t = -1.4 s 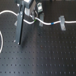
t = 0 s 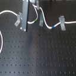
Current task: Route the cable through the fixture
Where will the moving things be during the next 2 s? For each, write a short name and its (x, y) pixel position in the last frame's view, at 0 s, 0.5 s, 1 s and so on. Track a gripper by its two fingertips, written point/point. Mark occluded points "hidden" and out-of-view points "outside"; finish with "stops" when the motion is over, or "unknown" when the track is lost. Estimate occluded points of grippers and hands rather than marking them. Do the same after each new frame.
white cable with colored tape: (37, 17) (37, 17) (37, 17) (36, 18) (36, 18)
robot gripper: (38, 9)/(38, 8) (40, 10)/(40, 9) (39, 13)/(39, 11) (37, 14)/(37, 13) (36, 17)/(37, 15)

